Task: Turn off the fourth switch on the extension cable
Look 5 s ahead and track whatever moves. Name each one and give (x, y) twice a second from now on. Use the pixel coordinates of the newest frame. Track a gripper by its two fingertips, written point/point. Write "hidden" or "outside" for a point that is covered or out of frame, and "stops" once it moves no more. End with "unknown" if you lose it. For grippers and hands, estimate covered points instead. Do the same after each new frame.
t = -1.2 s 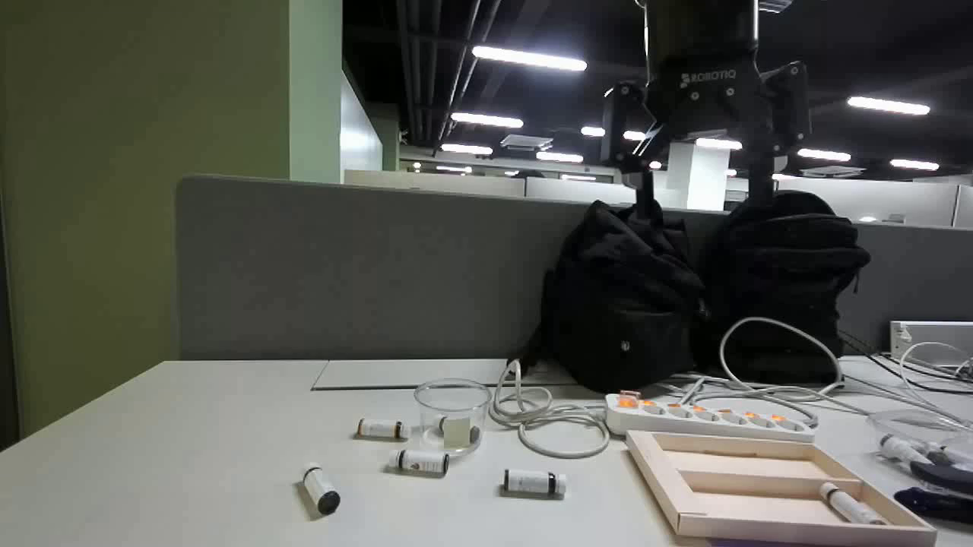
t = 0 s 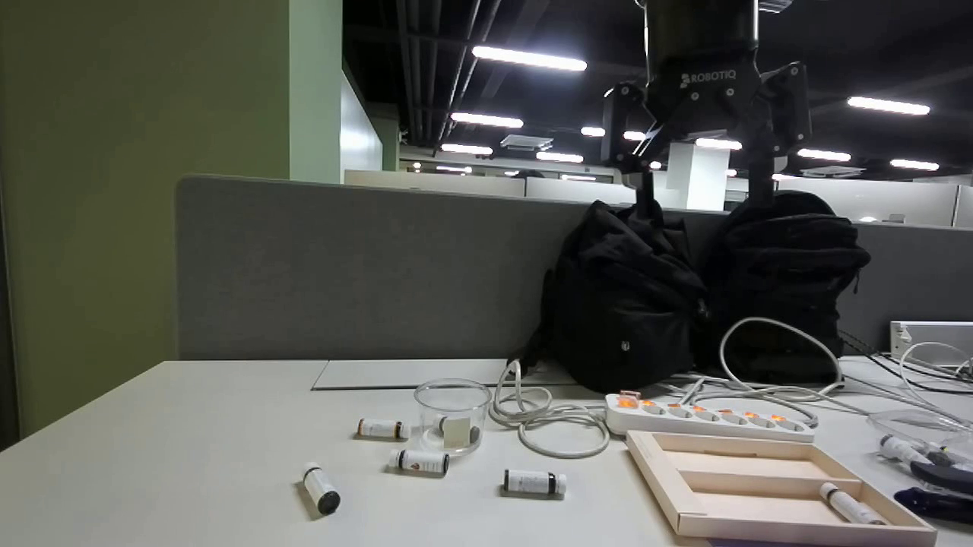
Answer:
gripper: (752, 204)/(649, 215) (752, 204)/(649, 215) (705, 223)/(627, 233) (713, 270)/(653, 279) (705, 276)/(646, 285) (722, 286)/(679, 289) (720, 327)/(706, 326) (711, 348)/(710, 348) (707, 359)/(707, 359) (700, 386)/(699, 386) (699, 400)/(698, 400)

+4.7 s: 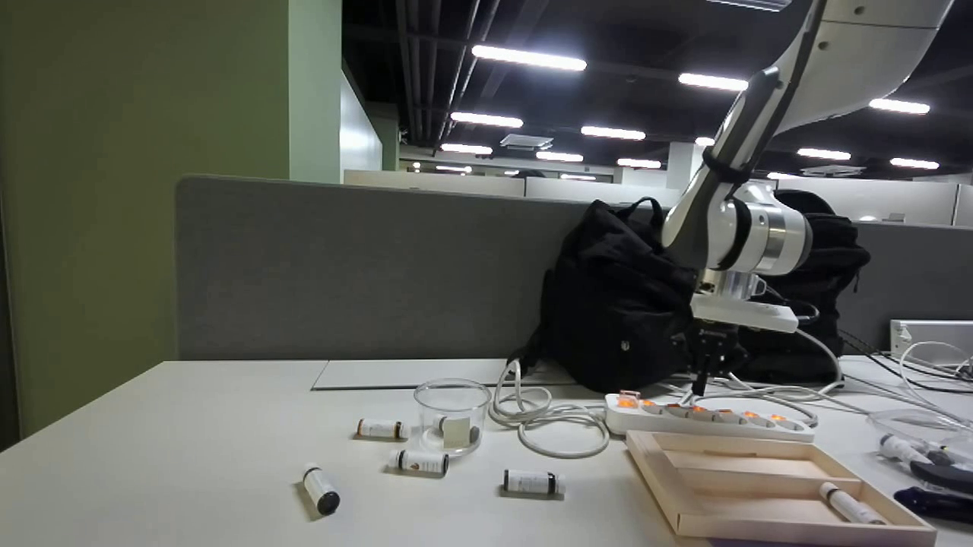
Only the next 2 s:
gripper: (699, 392)/(699, 392) (699, 403)/(698, 403) (698, 404)/(697, 404) (694, 401)/(693, 401) (687, 335)/(678, 335)

